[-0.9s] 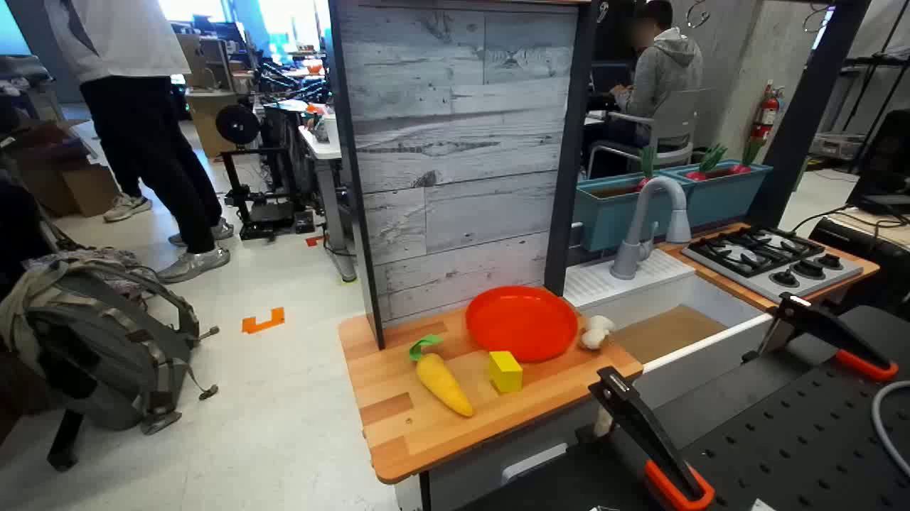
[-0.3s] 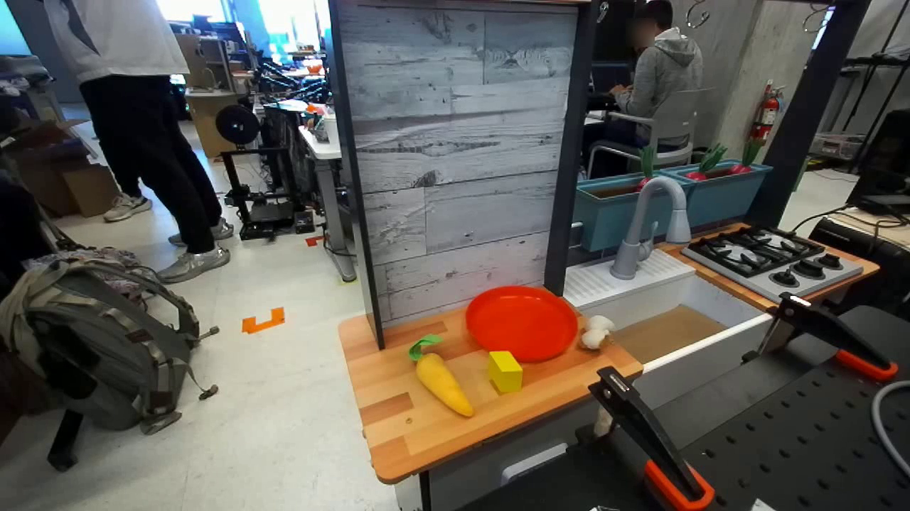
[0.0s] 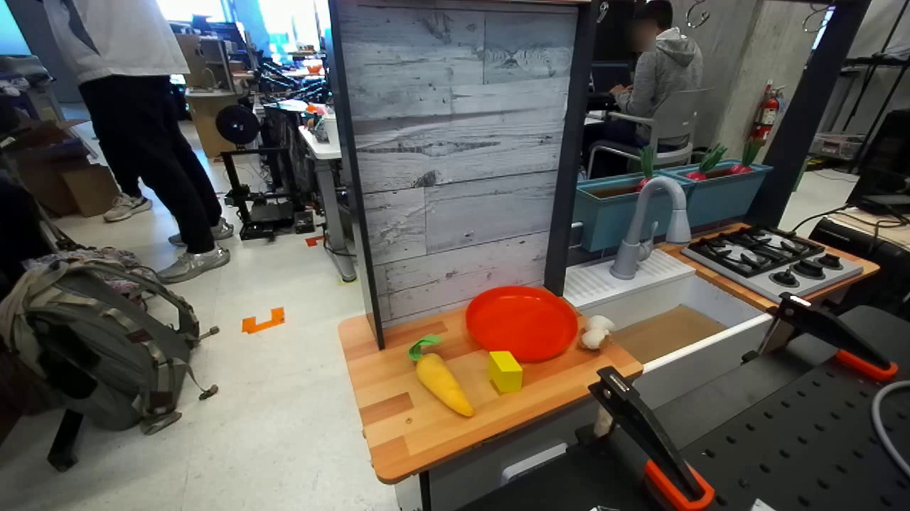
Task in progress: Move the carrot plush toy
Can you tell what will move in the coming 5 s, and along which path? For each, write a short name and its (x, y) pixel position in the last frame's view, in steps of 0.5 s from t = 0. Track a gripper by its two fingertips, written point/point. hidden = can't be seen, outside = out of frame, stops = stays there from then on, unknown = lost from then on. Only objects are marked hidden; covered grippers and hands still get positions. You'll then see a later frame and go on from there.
carrot plush toy: (441, 379) (441, 379) (441, 379) (441, 379) (441, 379) (441, 379) (440, 380) (438, 381) (434, 381) (434, 375) (437, 359)
gripper: outside (574, 66)/(502, 79) (519, 200)/(454, 224) (494, 293)/(436, 320) (469, 339)/(414, 366) (457, 352)/(404, 378) (435, 366)/(406, 381) (446, 361)/(411, 382) (448, 368)/(420, 385) (429, 368)/(422, 372) (417, 346)/(411, 348)

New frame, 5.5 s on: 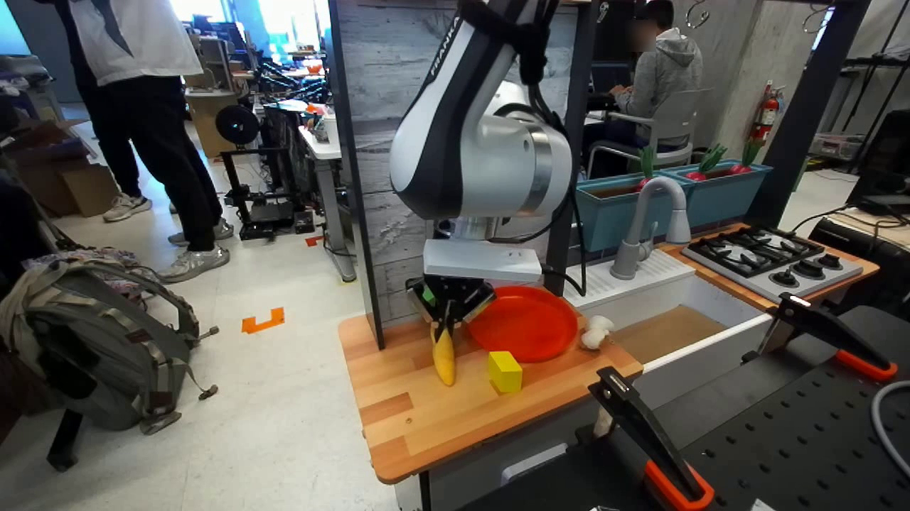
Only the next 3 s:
carrot plush toy: (441, 342) (448, 328) (445, 324) (445, 327) stops
gripper: (446, 339)/(440, 339) (454, 324)/(448, 323) (452, 321)/(446, 320) (450, 322)/(444, 322) (464, 328)/(431, 325) (467, 326)/(412, 324) (458, 312)/(398, 323)

